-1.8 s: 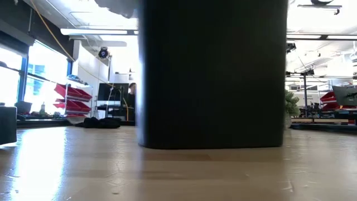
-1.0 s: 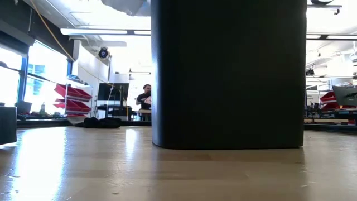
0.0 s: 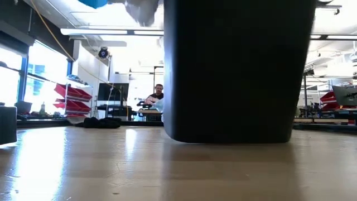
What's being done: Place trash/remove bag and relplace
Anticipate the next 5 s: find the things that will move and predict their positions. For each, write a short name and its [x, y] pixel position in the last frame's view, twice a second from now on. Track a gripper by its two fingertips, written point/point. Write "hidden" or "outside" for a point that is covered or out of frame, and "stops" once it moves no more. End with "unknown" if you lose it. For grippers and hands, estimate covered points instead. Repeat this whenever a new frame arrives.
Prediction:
black trash bin: [237, 67] [230, 68] stops
white trash bag with blue drawstring: [139, 8] [142, 13] [142, 13] [144, 14] [144, 14] [172, 14] [197, 14] [208, 17] [216, 20] [218, 24] [220, 29]
robot's left gripper: outside outside outside outside [137, 4]/outside [131, 62]/[135, 61] [129, 53]/[131, 51] [155, 23]/[155, 23] [147, 74]/[147, 74] [145, 36]/[145, 36] [130, 89]/[130, 89]
robot's right gripper: outside outside outside outside outside [299, 44]/[299, 44] [311, 21]/[311, 21] outside [299, 64]/[299, 64] outside [298, 63]/[298, 63]

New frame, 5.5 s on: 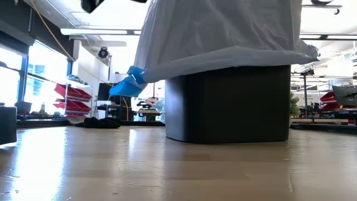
black trash bin: [228, 68] [228, 68] [224, 68] [216, 68] [216, 68] [213, 68] [209, 68] [210, 68] [216, 68] [223, 68] [223, 68]
white trash bag with blue drawstring: [220, 34] [221, 34] [218, 34] [208, 30] [204, 29] [208, 30] [212, 31] [216, 32] [221, 35] [225, 38] [225, 38]
robot's left gripper: [148, 2]/[148, 2] [156, 24]/[156, 24] [153, 29]/[153, 29] [142, 64]/[142, 64] [146, 39]/[146, 39] [123, 22]/[123, 22] [149, 45]/[149, 45] outside [155, 26]/[155, 26] [168, 38]/[168, 38] outside
robot's right gripper: outside outside [229, 42]/[229, 42] [239, 69]/[239, 69] [252, 22]/[252, 22] outside [273, 16]/[273, 16] [264, 30]/[264, 30] [256, 27]/[256, 27] [263, 54]/[263, 54] outside

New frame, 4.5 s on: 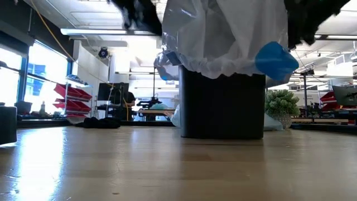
black trash bin: [223, 68] [223, 68] [223, 68] [223, 68] [223, 68] [223, 68] [223, 68] [219, 68] [203, 68] [187, 67] [176, 67]
white trash bag with blue drawstring: [225, 38] [225, 38] [225, 38] [225, 38] [225, 38] [225, 38] [225, 38] [222, 38] [206, 40] [191, 41] [179, 41]
black bin lid: [7, 126] [7, 126] [7, 126] [7, 126] [15, 118] [56, 78] [97, 38] [130, 6] hidden hidden hidden
robot's left gripper: [168, 38]/[168, 38] outside outside outside outside outside [43, 12]/[29, 4] outside outside outside outside
robot's right gripper: [263, 54]/[263, 54] outside outside outside outside outside outside outside [265, 45]/[265, 45] [235, 40]/[235, 40] [222, 34]/[222, 34]

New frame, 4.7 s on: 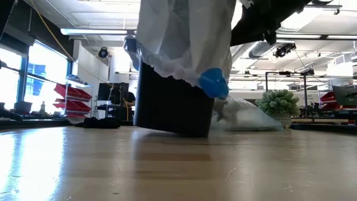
black trash bin: [181, 67] [172, 67] [164, 67] [155, 68] [146, 68] [137, 68] [132, 68] [132, 68] [132, 68] [129, 68] [128, 68]
white trash bag with blue drawstring: [185, 41] [176, 41] [167, 41] [158, 40] [149, 40] [140, 41] [134, 41] [134, 41] [135, 41] [132, 41] [131, 41]
robot's right gripper: [224, 44]/[224, 44] [219, 25]/[219, 25] [217, 19]/[217, 19] [218, 22]/[218, 22] [213, 45]/[213, 45] stops

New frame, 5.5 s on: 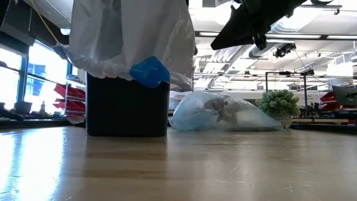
robot's left gripper: outside outside outside outside outside outside outside outside outside outside [112, 0]/[112, 0]
robot's right gripper: [213, 47]/[213, 47] [213, 47]/[213, 47] [212, 47]/[212, 47] [212, 47]/[212, 47] [212, 47]/[212, 47] [212, 46]/[212, 46] [211, 44]/[211, 44] outside outside stops

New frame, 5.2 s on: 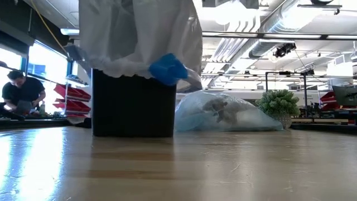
black trash bin: [135, 68] [140, 68] [137, 67] [110, 67] [110, 67] [113, 67] [129, 67] [140, 67] [138, 67] [133, 67] [133, 67]
white trash bag with blue drawstring: [140, 40] [143, 39] [137, 39] [107, 43] [107, 43] [110, 43] [123, 42] [133, 41] [133, 42] [137, 43] [138, 43]
robot's left gripper: outside outside outside outside outside outside outside [121, 6]/[121, 6] [120, 3]/[120, 3] outside outside

